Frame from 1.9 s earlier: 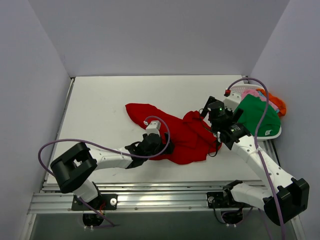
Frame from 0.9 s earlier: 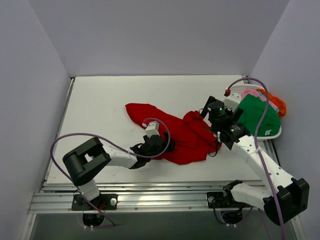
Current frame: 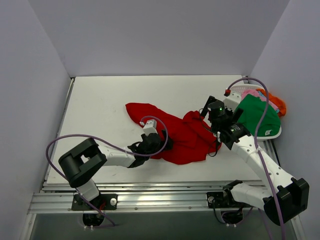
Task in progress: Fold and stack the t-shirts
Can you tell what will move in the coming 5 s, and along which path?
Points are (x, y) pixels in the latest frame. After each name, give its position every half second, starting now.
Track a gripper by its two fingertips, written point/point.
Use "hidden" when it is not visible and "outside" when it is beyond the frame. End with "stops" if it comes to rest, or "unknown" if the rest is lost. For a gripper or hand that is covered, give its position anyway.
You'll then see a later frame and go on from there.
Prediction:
left gripper: (162, 131)/(171, 143) (165, 130)/(175, 141) (166, 130)/(174, 141) (162, 134)/(167, 141) (162, 138)/(165, 142) (162, 139)/(165, 142) (162, 139)/(164, 142) (162, 139)/(165, 142) (161, 138)/(163, 141) (157, 137)/(160, 140) (154, 134)/(156, 137)
right gripper: (202, 116)/(220, 121) (202, 116)/(220, 121) (201, 116)/(219, 121) (201, 117)/(219, 122) (201, 117)/(219, 122) (201, 117)/(219, 122) (201, 117)/(219, 122) (201, 117)/(219, 122) (201, 117)/(219, 122) (200, 117)/(218, 122) (195, 116)/(207, 121)

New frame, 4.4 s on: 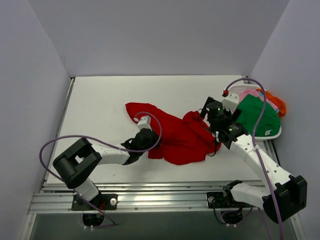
red t-shirt: (174, 134) (174, 134) (174, 134) (173, 134) (172, 134) (171, 133) (171, 133) (172, 140) (164, 147) (158, 142) (157, 142)
left gripper: (158, 137)/(160, 140) (155, 134)/(157, 138) (152, 132)/(154, 135) (149, 129)/(151, 132) (140, 125)/(142, 127) (131, 121)/(133, 123) (122, 116)/(123, 118) (76, 109)/(77, 111) (111, 85)/(113, 87) (110, 99)/(113, 98) (92, 67)/(105, 82)
right gripper: (201, 117)/(219, 122) (195, 117)/(208, 121) (189, 116)/(198, 119) (184, 116)/(187, 118) (191, 112)/(193, 115) (198, 108)/(199, 111) (207, 105)/(207, 108) (245, 94)/(246, 97) (193, 81)/(193, 85) (174, 91)/(189, 98) (184, 87)/(202, 95)

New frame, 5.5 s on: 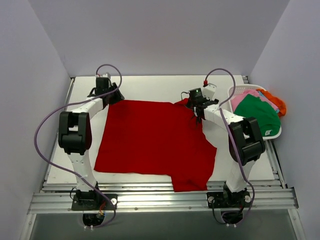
red t-shirt: (157, 142) (157, 142) (157, 142) (157, 142) (157, 142) (157, 142) (157, 142) (157, 141) (157, 141) (146, 139) (144, 139)
left gripper: (114, 85)/(124, 98) (116, 99)/(121, 102) (116, 99)/(119, 99) (107, 97)/(112, 93) (100, 100)/(116, 93) (105, 104)/(118, 98) (106, 104)/(119, 99) (111, 102)/(118, 98) (111, 103)/(115, 101) (93, 107)/(97, 104) (93, 109)/(97, 106)
right gripper: (186, 105)/(199, 110) (189, 104)/(200, 109) (196, 101)/(203, 105) (195, 98)/(204, 107) (191, 102)/(201, 109) (194, 104)/(204, 111) (196, 105)/(206, 112) (201, 104)/(210, 113) (202, 102)/(212, 112) (201, 101)/(211, 111) (181, 93)/(192, 103)

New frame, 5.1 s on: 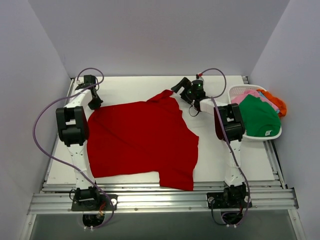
left gripper: (95, 109)/(99, 106) (99, 107)/(104, 105) (101, 107)/(105, 104) (101, 106)/(106, 104) (101, 106)/(106, 104) (94, 107)/(110, 99) (118, 98)/(134, 93) (142, 89)/(159, 87) (151, 79)/(172, 83) (146, 79)/(167, 82) (118, 74)/(139, 75)
right gripper: (173, 90)/(184, 100) (166, 90)/(170, 94) (167, 90)/(170, 93) (168, 86)/(171, 90) (168, 85)/(175, 91) (168, 82)/(177, 91) (173, 93)/(183, 102) (179, 104)/(189, 114) (182, 110)/(192, 119) (184, 110)/(194, 119) (185, 111)/(194, 120)

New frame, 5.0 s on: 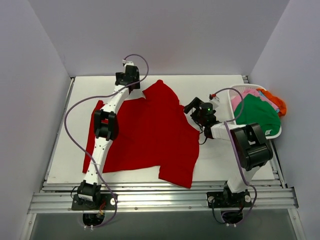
red t-shirt: (144, 134) (144, 134) (144, 134) (144, 133) (144, 132) (154, 125) (157, 123) stops
left gripper: (118, 74)/(138, 75) (114, 87)/(135, 87) (112, 98)/(133, 98) (115, 99)/(136, 98) (117, 100)/(138, 100) (117, 103)/(136, 102) (116, 103)/(135, 102) (119, 86)/(130, 103) (119, 98)/(136, 108) (117, 121)/(129, 136) (118, 129)/(127, 146)
right gripper: (185, 111)/(194, 120) (180, 102)/(189, 111) (176, 95)/(184, 103) (174, 95)/(179, 101) (173, 94)/(176, 97) (188, 91)/(191, 94) (189, 84)/(195, 93) (195, 87)/(205, 98) (192, 114)/(203, 123) (194, 147)/(205, 155) (179, 161)/(191, 168)

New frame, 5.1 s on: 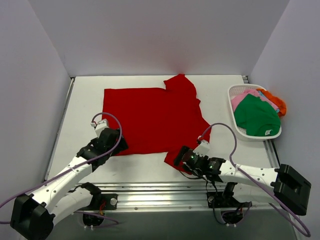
left gripper: (118, 130)/(127, 148) (118, 132)/(127, 148) (117, 137)/(126, 150) (123, 139)/(129, 146) (128, 136)/(130, 139) (124, 139)/(126, 145) (119, 141)/(123, 150) (119, 136)/(127, 151) (117, 146)/(122, 163) (125, 146)/(123, 164) (129, 145)/(125, 161)
right gripper: (175, 164)/(186, 170) (186, 164)/(188, 167) (191, 164)/(192, 166) (194, 163)/(195, 166) (197, 163)/(198, 165) (192, 159)/(193, 161) (185, 152)/(187, 155) (182, 143)/(183, 145) (188, 145)/(190, 147) (190, 147)/(191, 150) (190, 148)/(191, 151)

